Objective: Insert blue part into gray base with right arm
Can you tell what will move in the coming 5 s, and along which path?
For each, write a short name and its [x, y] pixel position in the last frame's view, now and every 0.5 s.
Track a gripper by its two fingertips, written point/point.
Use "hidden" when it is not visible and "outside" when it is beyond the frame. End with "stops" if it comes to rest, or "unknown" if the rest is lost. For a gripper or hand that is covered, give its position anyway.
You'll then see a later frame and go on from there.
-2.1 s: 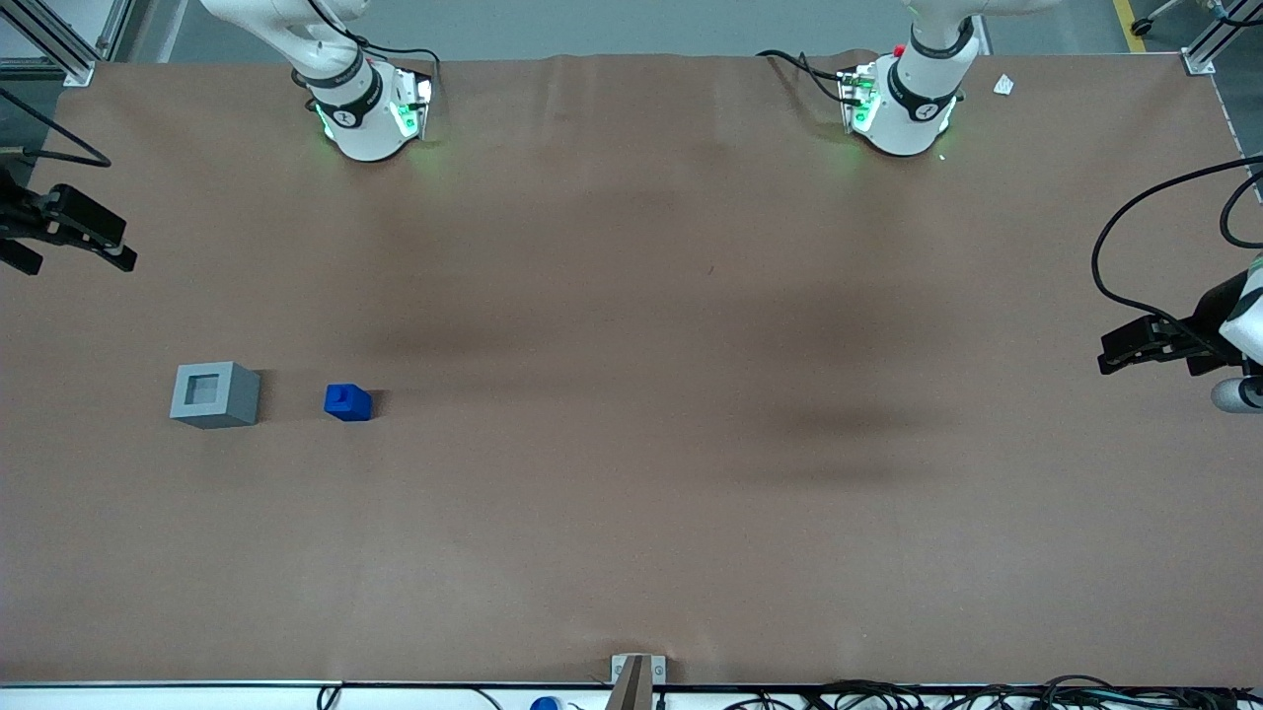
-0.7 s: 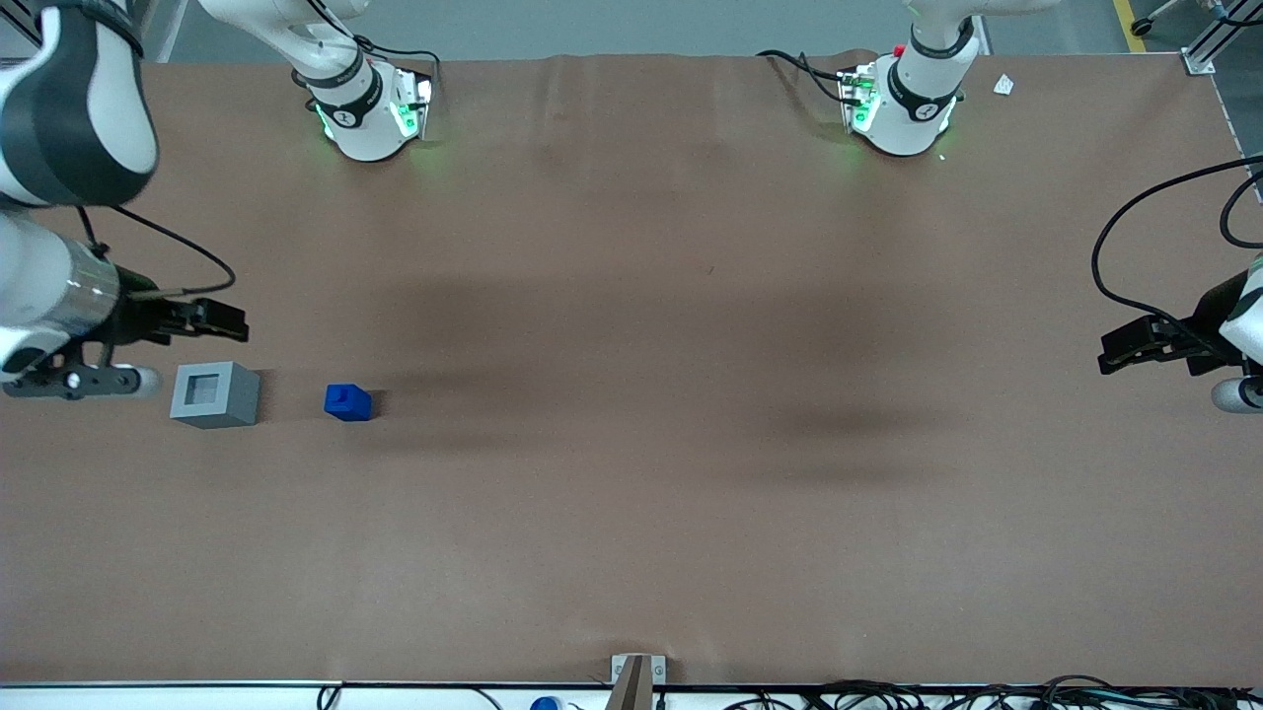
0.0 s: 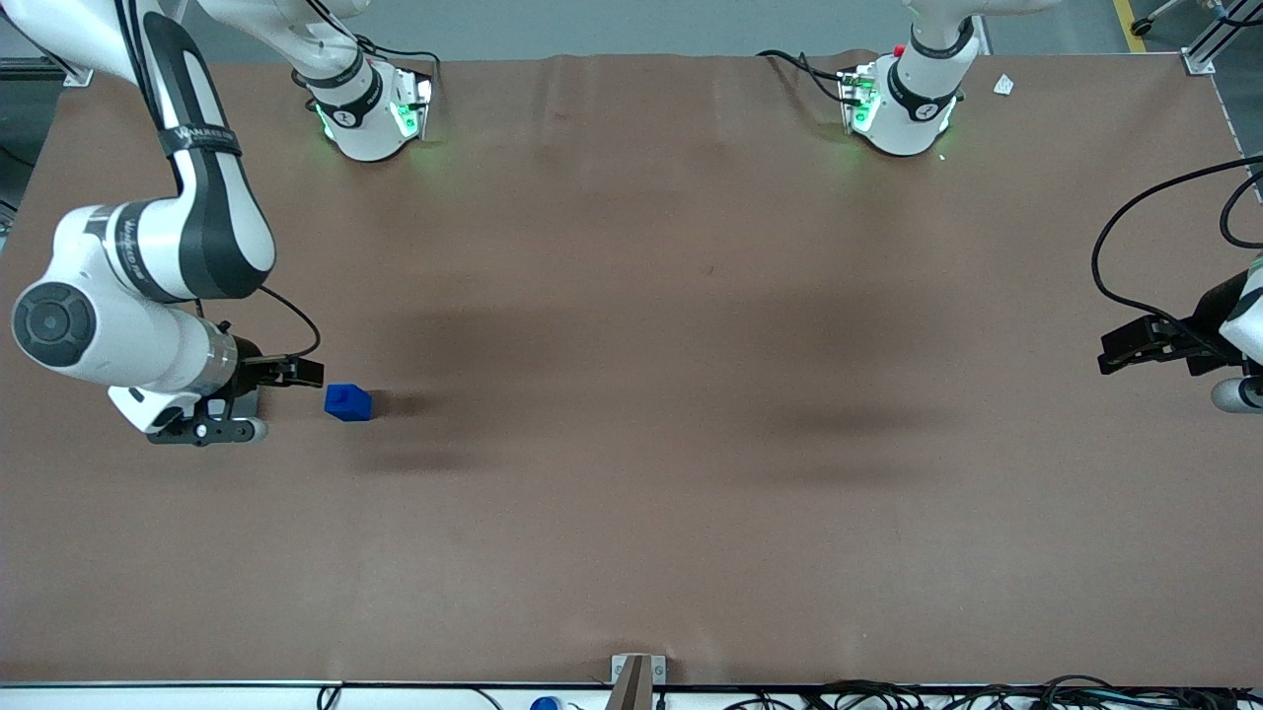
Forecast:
blue block part: [349, 402] [349, 402] [349, 402] [349, 402] [351, 402] [326, 402] [247, 399] [187, 395] [168, 396] [178, 393] [193, 389]
gripper: [258, 383]/[318, 381] [292, 400]/[348, 398] [311, 401]/[363, 399] [319, 402]/[366, 400] [332, 402]/[359, 401] [306, 398]/[336, 398] [220, 396]/[253, 394] [150, 390]/[182, 388] [139, 394]/[171, 392] [151, 393]/[181, 391] [167, 387]/[197, 385]

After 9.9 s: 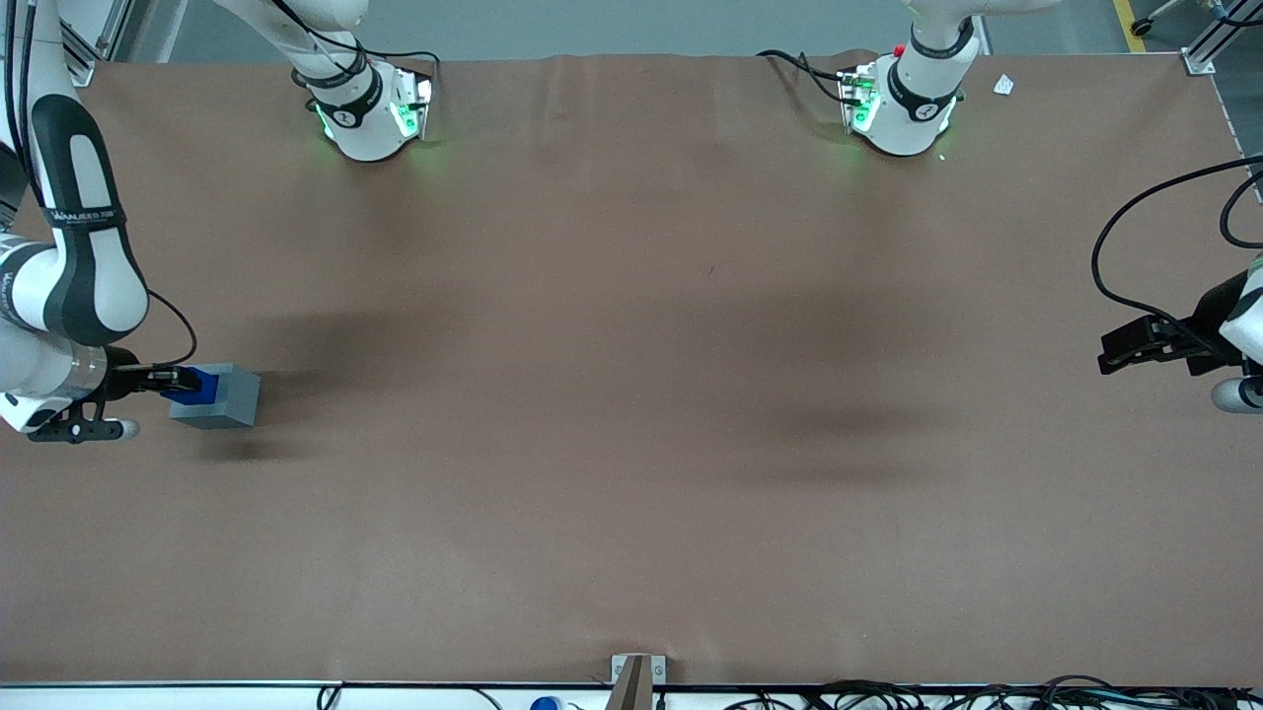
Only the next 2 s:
gripper: [167, 387]/[197, 386] [135, 384]/[191, 382] [106, 379]/[172, 371] [114, 364]/[185, 354] [132, 316]/[207, 310]

